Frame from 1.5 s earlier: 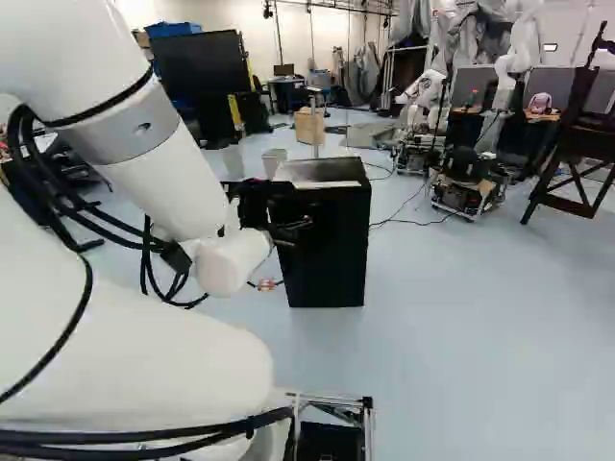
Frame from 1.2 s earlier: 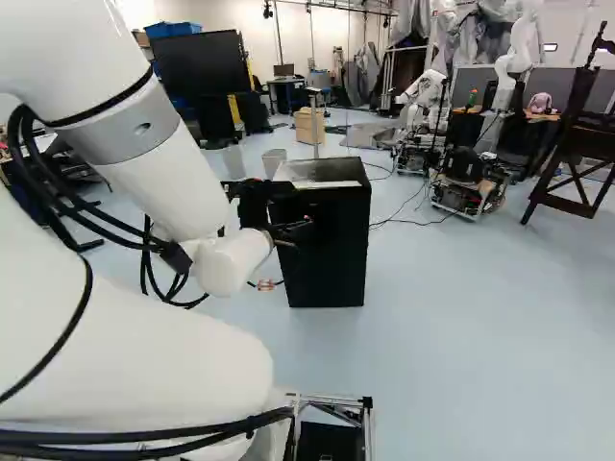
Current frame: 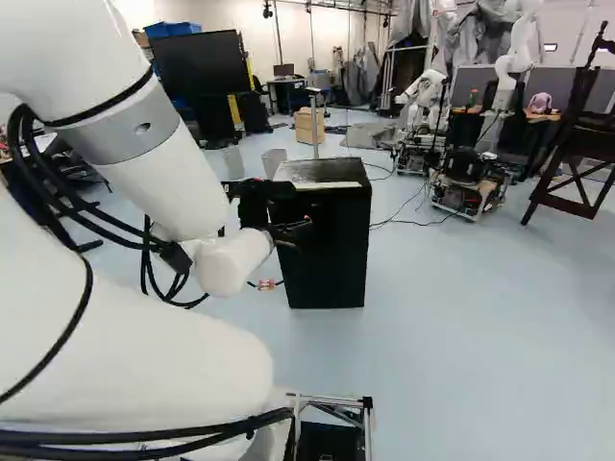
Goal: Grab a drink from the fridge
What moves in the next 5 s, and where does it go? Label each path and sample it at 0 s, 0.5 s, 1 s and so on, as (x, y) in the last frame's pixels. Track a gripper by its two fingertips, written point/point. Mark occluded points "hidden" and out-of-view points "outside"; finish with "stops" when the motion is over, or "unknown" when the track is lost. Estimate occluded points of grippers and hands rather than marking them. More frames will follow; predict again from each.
black mini fridge door: (324, 247) (328, 252) (333, 256) (337, 261) stops
black gripper with orange fingertips: (307, 217)/(263, 211) (307, 217)/(263, 211) (307, 217)/(263, 211) (307, 217)/(263, 211) (306, 217)/(261, 211) (302, 211)/(258, 205) (299, 213)/(255, 205) (295, 218)/(255, 208) (294, 222)/(257, 212) (293, 225)/(259, 215) (292, 229)/(261, 219)

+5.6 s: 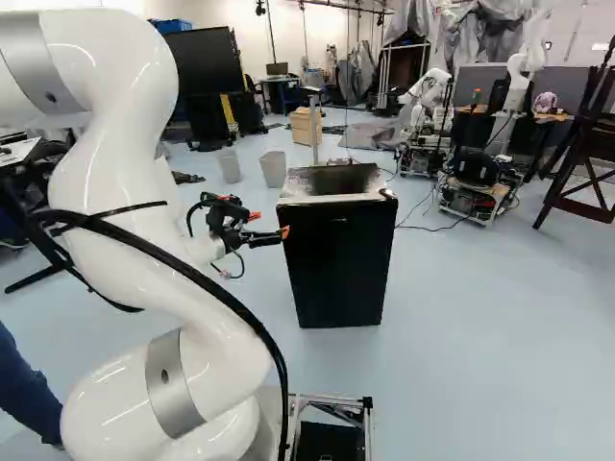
black gripper with orange fingertips: (289, 228)/(260, 214) (286, 225)/(261, 208) (284, 226)/(265, 205) (283, 229)/(269, 203) (284, 234)/(273, 208) (285, 235)/(273, 214) (285, 234)/(273, 214) (286, 232)/(274, 211) stops

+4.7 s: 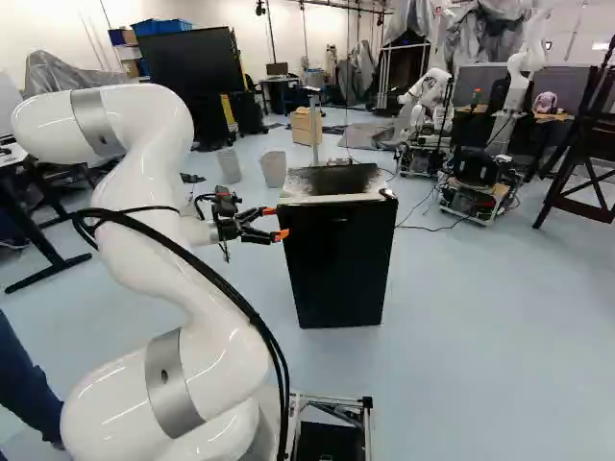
black gripper with orange fingertips: (289, 231)/(278, 210) (291, 232)/(278, 210) (290, 236)/(278, 215) (289, 241)/(275, 221) (285, 244)/(270, 225) (280, 240)/(266, 222) (276, 235)/(261, 217) (277, 233)/(263, 214) (281, 232)/(268, 213) (285, 232)/(273, 212) (289, 231)/(278, 210)

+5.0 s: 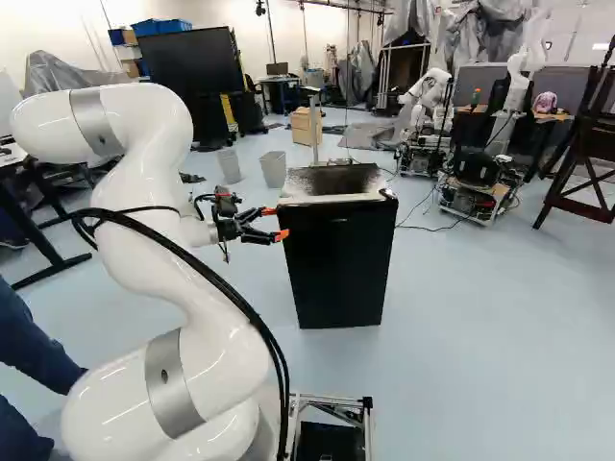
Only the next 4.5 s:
black mini fridge door: (337, 262) (337, 263) (337, 264) (337, 267) (338, 271) (339, 273) (340, 275) (345, 279) (354, 284) (363, 288)
black gripper with orange fingertips: (289, 231)/(278, 210) (293, 233)/(279, 211) (294, 236)/(280, 215) (293, 243)/(278, 223) (290, 245)/(275, 227) (293, 244)/(279, 226) (302, 247)/(288, 229) (314, 255)/(300, 236) (327, 265)/(316, 244) (341, 274)/(331, 252)

